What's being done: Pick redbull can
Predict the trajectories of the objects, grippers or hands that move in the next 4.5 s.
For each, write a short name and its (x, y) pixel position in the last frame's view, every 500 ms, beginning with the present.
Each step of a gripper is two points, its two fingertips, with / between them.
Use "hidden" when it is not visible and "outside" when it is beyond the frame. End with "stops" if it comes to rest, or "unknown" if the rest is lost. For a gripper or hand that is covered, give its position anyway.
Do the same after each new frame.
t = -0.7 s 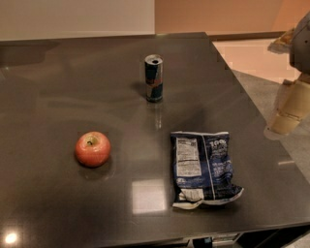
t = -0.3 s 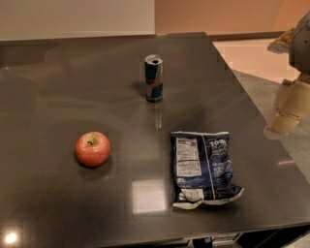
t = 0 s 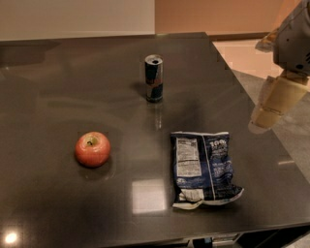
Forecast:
Red Bull can: (154, 78) (154, 78) (154, 78) (154, 78) (154, 78) (154, 78) (154, 78) (153, 78) (151, 71) (149, 64)
robot gripper: (256, 128)/(258, 47) (227, 119)/(235, 47) (201, 110)/(213, 48) (177, 101)/(194, 49) (164, 96)/(183, 50) (155, 92)/(173, 50) (151, 85)/(166, 53) (150, 77)/(158, 59) (148, 67)/(155, 53) (147, 61)/(153, 46)

